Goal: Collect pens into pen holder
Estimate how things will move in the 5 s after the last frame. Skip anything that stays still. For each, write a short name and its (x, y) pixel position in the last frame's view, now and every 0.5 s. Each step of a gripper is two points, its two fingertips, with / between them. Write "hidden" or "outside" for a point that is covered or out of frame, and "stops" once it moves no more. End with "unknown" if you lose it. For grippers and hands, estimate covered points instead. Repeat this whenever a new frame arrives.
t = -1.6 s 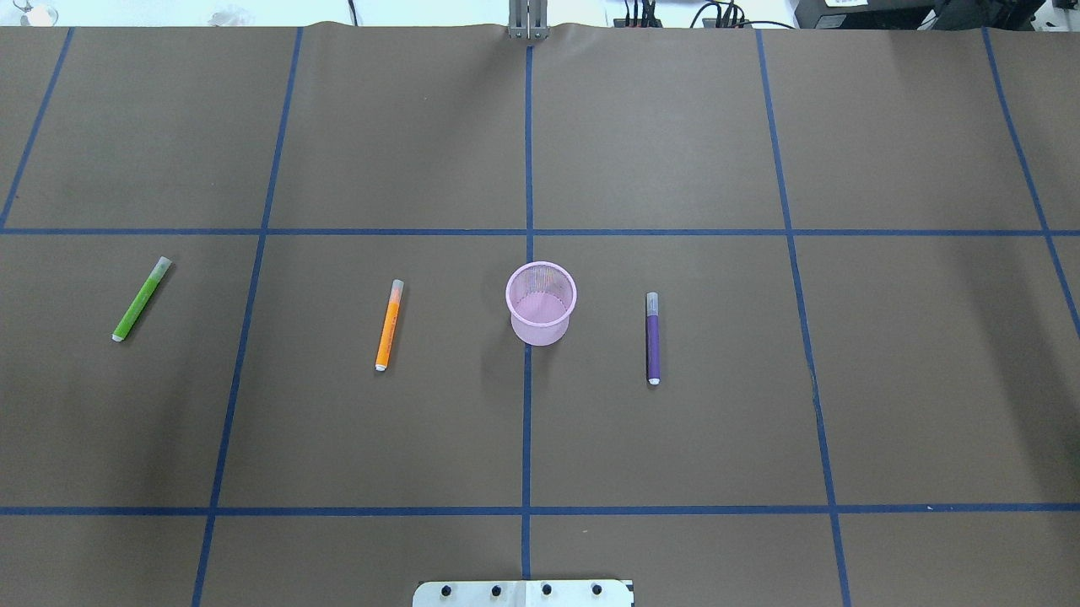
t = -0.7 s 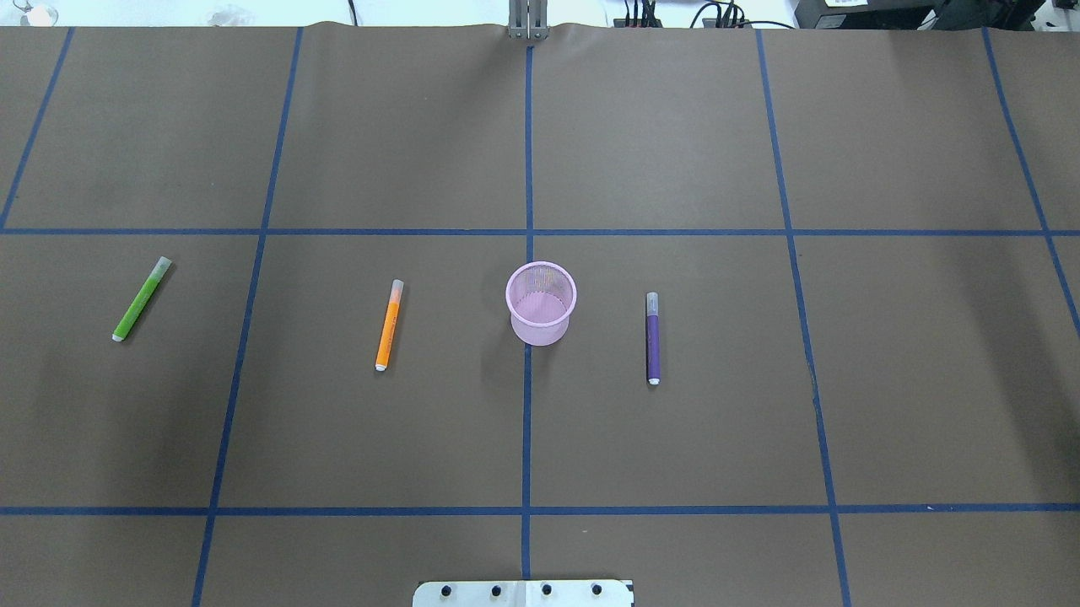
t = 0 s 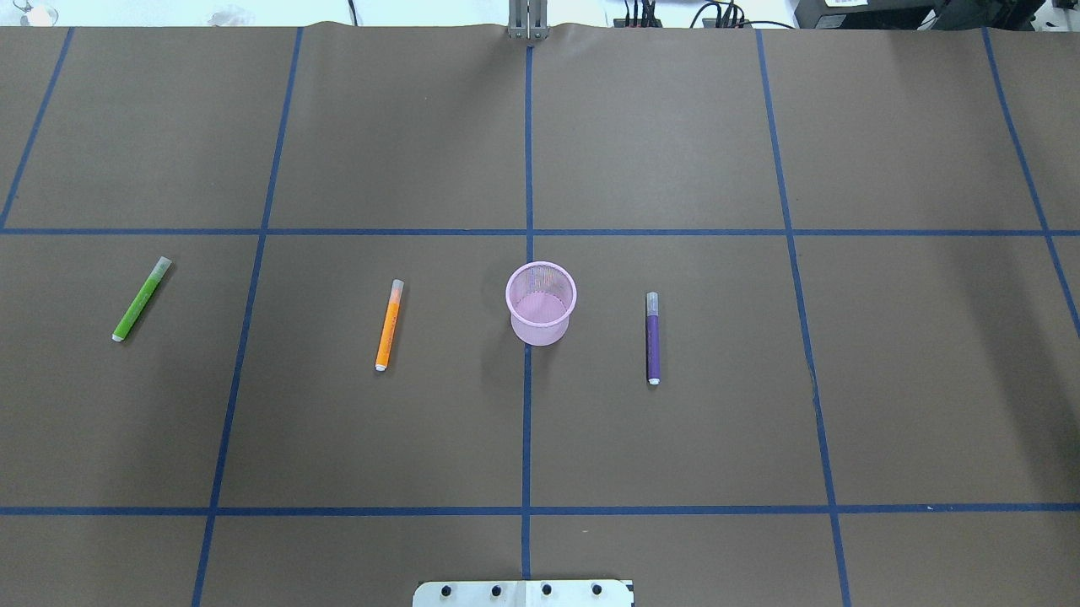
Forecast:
robot's left gripper: outside outside/(28, 241) (18, 234)/(69, 250) (55, 238)/(106, 259) (94, 253)/(141, 271) (114, 265)/(162, 282) (122, 264)/(170, 283) (131, 273)/(176, 290) (136, 277)/(174, 292) (141, 281)/(170, 293) (150, 286)/(163, 291)

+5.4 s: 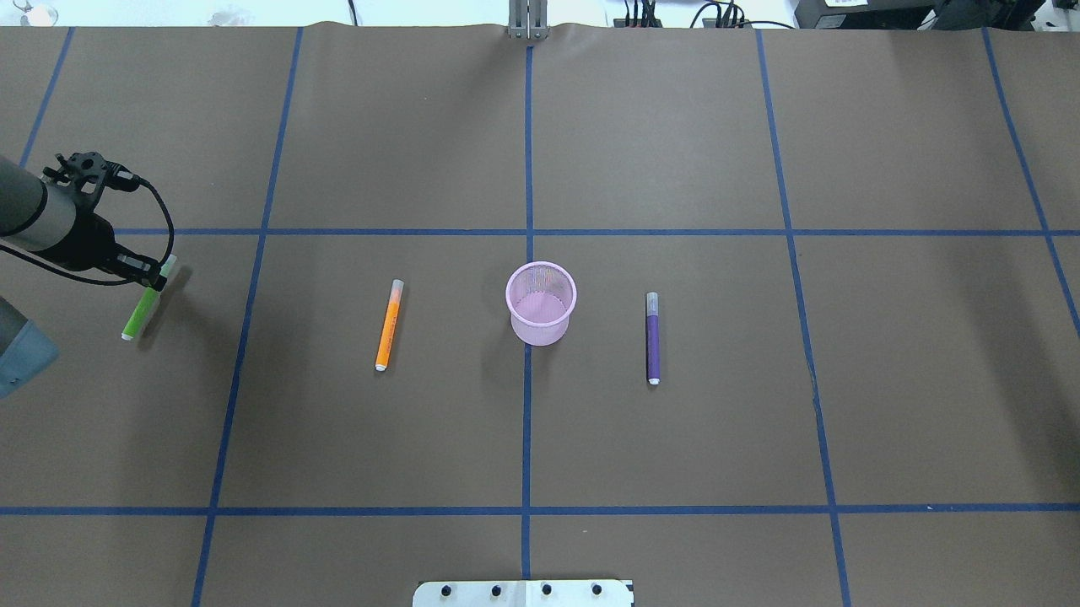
green pen: (150, 298) (188, 267) (264, 201) (308, 152) (333, 151) stops
robot's left gripper: (156, 283)/(164, 285) (191, 253)/(200, 256) (268, 181)/(277, 183) (308, 135)/(319, 136) (335, 135)/(345, 137) stops

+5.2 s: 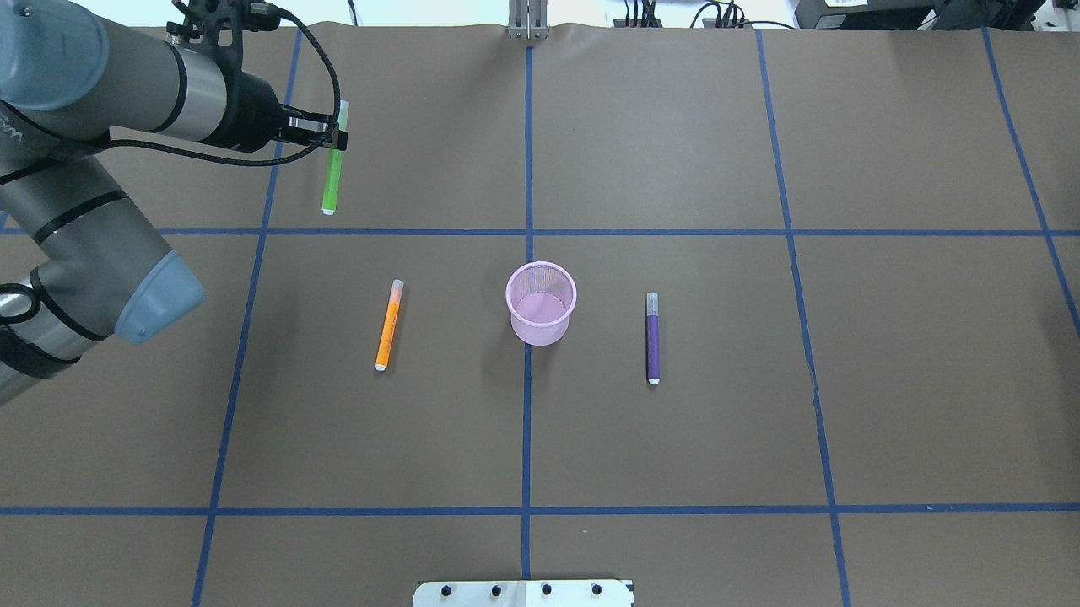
green pen: (336, 157) (336, 157) (361, 161) (427, 186) (506, 225) (549, 246) (546, 250) (543, 262) (539, 279) (535, 295) (535, 295)
yellow pen: hidden hidden hidden hidden hidden hidden hidden hidden hidden (1075, 104) (983, 87)
robot's left gripper: (336, 140)/(346, 142) (335, 140)/(346, 142) (348, 138)/(358, 140) (422, 168)/(432, 170) (522, 223)/(534, 225) (548, 230)/(559, 231) (538, 231)/(550, 233) (543, 242)/(559, 245) (531, 243)/(593, 254) (515, 241)/(580, 254) (460, 225)/(525, 234)
robot's right gripper: outside outside outside outside outside outside outside outside outside (1071, 96)/outside (970, 71)/(980, 68)

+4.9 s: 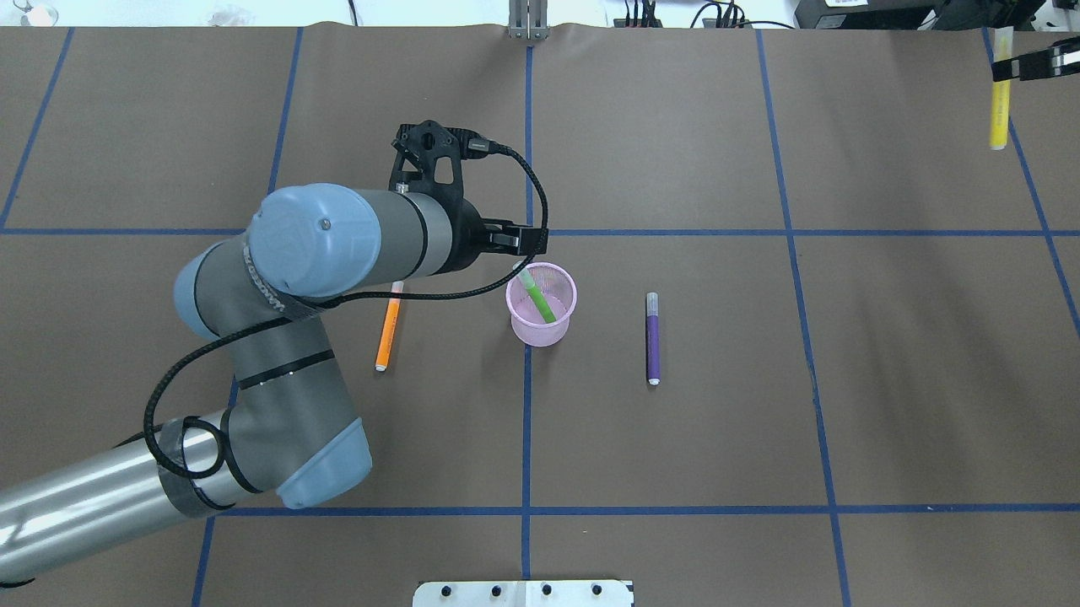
yellow pen: (1001, 88) (916, 90) (826, 114) (749, 137) (696, 152) (667, 164) (647, 176) (632, 183) (622, 190) (613, 197) (608, 201)
robot's left gripper: (474, 226)/(539, 236) (411, 238)/(473, 244) (370, 264)/(432, 270) (354, 274)/(415, 282) (353, 278)/(410, 286) (369, 281)/(423, 288) (376, 288)/(421, 295) (379, 290)/(418, 296) (379, 292)/(415, 297) stops
robot's right gripper: (994, 73)/(1004, 70) (910, 73)/(921, 70) (818, 101)/(829, 98) (740, 125)/(750, 122) (686, 137)/(697, 133) (655, 157)/(666, 153) (637, 168)/(648, 163) (624, 171)/(635, 167) (617, 177)/(628, 172) (603, 188)/(613, 183) (600, 189)/(611, 184)

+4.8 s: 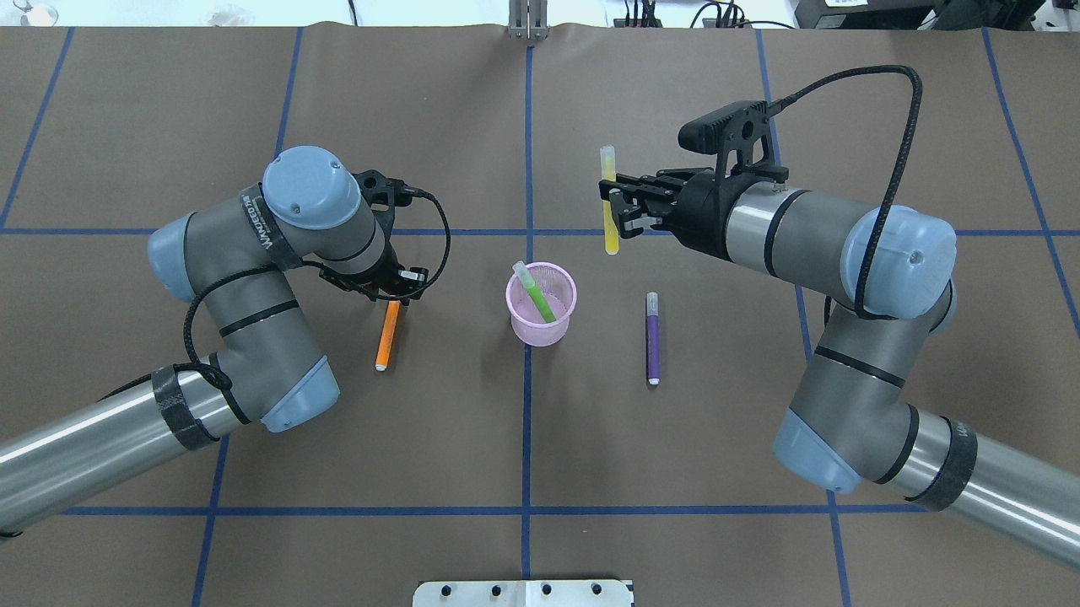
orange pen: (390, 325) (390, 325) (390, 325) (390, 325) (394, 310) (389, 290) (382, 271) (374, 249) (368, 225) (366, 172) (366, 125)
yellow pen: (609, 201) (608, 202) (605, 201) (601, 199) (583, 201) (555, 222) (548, 244) (544, 259) (540, 295) stops
robot's left gripper: (379, 296)/(409, 300) (383, 301)/(407, 304) (387, 306)/(406, 309) (392, 307)/(403, 309) (397, 291)/(408, 292) (391, 270)/(402, 271) (385, 256)/(397, 257) (374, 224)/(386, 225) (369, 207)/(381, 207) (356, 146)/(369, 146) (366, 94)/(379, 94)
robot's right gripper: (601, 188)/(612, 183) (599, 190)/(610, 185) (596, 189)/(607, 184) (592, 186)/(602, 181) (575, 187)/(585, 182) (544, 212)/(555, 207) (537, 236)/(548, 230) (534, 250)/(545, 245) (520, 251)/(543, 240) (506, 258)/(566, 230) (576, 239)/(638, 219)

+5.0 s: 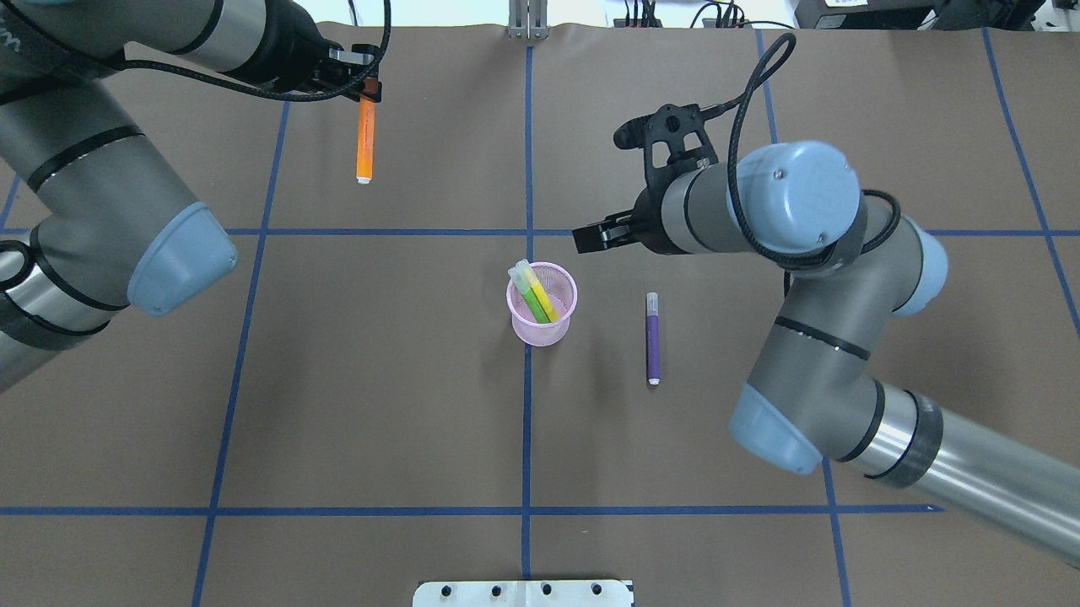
orange pen: (366, 123) (396, 94) (457, 120) (506, 177) (519, 205) (525, 201) (530, 204) (534, 220) (542, 247) (549, 261) (548, 285)
robot's left gripper: (366, 92)/(379, 92) (392, 63)/(406, 62) (453, 93)/(467, 92) (498, 153)/(511, 152) (510, 183)/(523, 183) (508, 174)/(520, 174) (524, 182)/(536, 181) (527, 199)/(539, 198) (537, 229)/(549, 229) (544, 241)/(556, 242) (535, 233)/(582, 234)
robot's right gripper: (582, 238)/(644, 219) (657, 242)/(724, 240) (667, 254)/(731, 260) (644, 279)/(706, 286) (637, 284)/(698, 290) (636, 284)/(697, 289) (634, 284)/(694, 287) (631, 288)/(690, 291) (627, 295)/(687, 298) (627, 301)/(687, 303) (624, 305)/(683, 307)

